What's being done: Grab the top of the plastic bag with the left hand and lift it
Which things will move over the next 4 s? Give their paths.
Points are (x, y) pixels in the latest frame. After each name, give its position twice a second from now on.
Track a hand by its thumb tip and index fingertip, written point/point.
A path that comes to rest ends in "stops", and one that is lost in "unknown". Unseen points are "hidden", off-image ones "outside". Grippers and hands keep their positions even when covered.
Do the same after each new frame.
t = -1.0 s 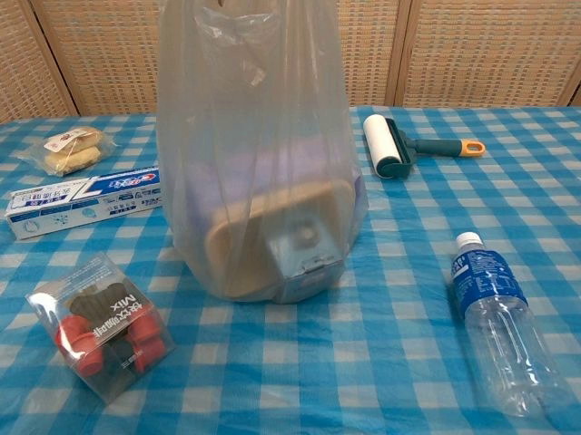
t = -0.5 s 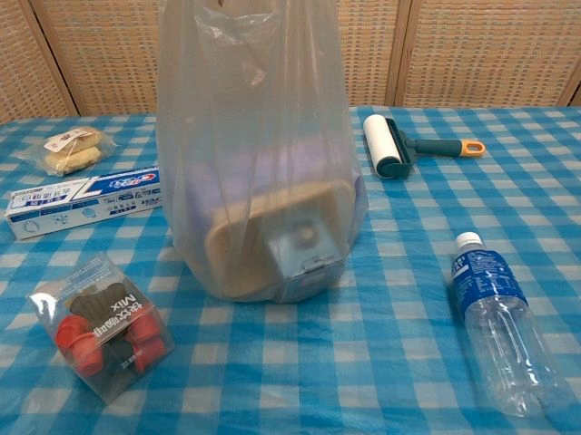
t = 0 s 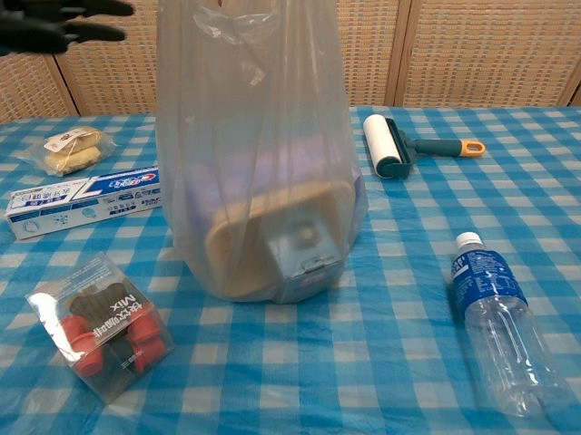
translucent plastic bag with boxes inside: (260, 154) (262, 155) (270, 159) (280, 159) (286, 160) (291, 160) (295, 159) (285, 157) (269, 136)
left robot hand: (64, 44)/(124, 35) outside outside outside (340, 4)/(409, 1) outside outside outside outside

